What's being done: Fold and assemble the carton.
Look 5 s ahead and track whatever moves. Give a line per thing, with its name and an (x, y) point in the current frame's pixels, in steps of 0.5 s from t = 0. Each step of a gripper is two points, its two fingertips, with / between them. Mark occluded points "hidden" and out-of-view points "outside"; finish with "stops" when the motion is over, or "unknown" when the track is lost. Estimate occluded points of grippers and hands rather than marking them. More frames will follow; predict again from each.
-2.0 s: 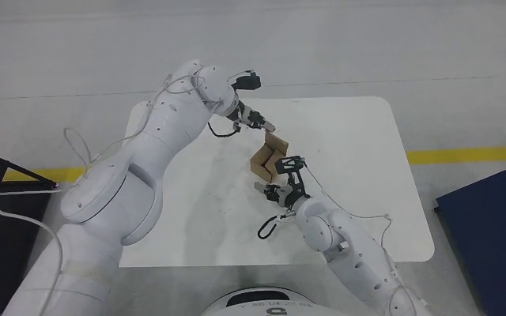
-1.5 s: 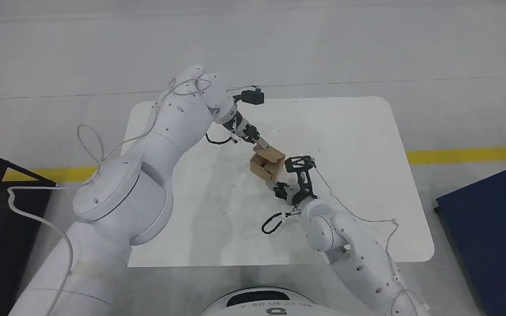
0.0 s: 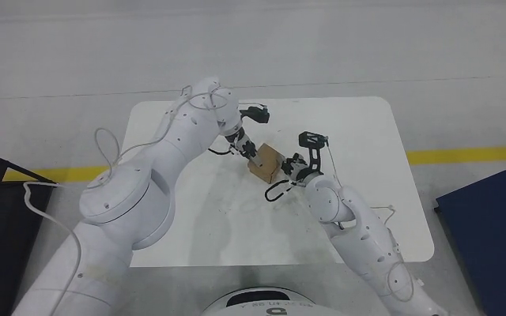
robot's left gripper: (238, 147)/(262, 166) (240, 149)/(265, 169) (242, 155)/(265, 174) (238, 147)/(262, 166) (236, 149)/(261, 167) (238, 151)/(264, 168) (238, 152)/(263, 169) (239, 152)/(264, 170) (239, 153)/(264, 170) (243, 141)/(268, 156) (206, 112)/(230, 116)
robot's right gripper: (277, 156)/(293, 159) (271, 155)/(291, 159) (267, 151)/(289, 157) (265, 151)/(286, 156) (264, 168)/(288, 168) (249, 179)/(273, 173) (256, 176)/(271, 173) (255, 177)/(278, 173) (257, 172)/(275, 170) (257, 174)/(285, 170) (255, 166)/(297, 156)

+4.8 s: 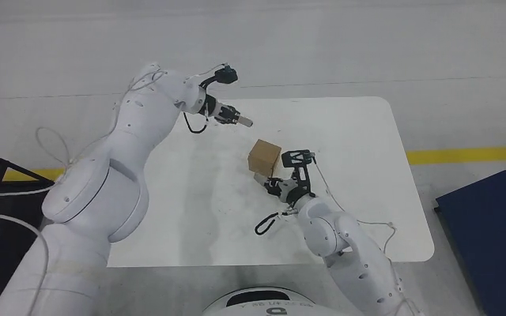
robot's left gripper: (227, 116)/(252, 125) (204, 113)/(224, 113) stops
robot's right gripper: (253, 175)/(293, 170) (251, 173)/(288, 144) (252, 169)/(277, 146) (262, 159)/(262, 159) (266, 159)/(267, 159) (261, 159)/(262, 159) (253, 162)/(266, 152) (250, 155)/(267, 143) (260, 148)/(279, 138) (261, 149)/(281, 138) (255, 144)/(282, 130)

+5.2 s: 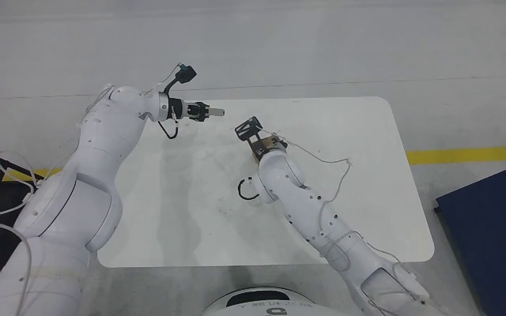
small brown cardboard carton: (268, 154) (268, 154) (268, 154) (268, 154) (269, 154) (268, 153) (266, 151) (267, 150) (269, 152) (269, 152) (278, 160)
robot's left gripper: (205, 113)/(225, 113) (205, 113)/(225, 113) (219, 115)/(240, 122) (252, 121)/(270, 119) (250, 121)/(264, 108) (246, 125)/(262, 110) (243, 125)/(262, 108) (249, 130)/(271, 116) (254, 135)/(275, 119) (254, 135)/(275, 119) (259, 140)/(282, 127)
robot's right gripper: (258, 150)/(280, 137) (254, 143)/(281, 132) (261, 147)/(273, 143) (267, 147)/(268, 146) (268, 147)/(269, 147) (278, 157)/(278, 157) (276, 159)/(276, 159) (304, 167)/(305, 167) (305, 167)/(305, 167) (302, 166)/(306, 166) (306, 165)/(306, 165)

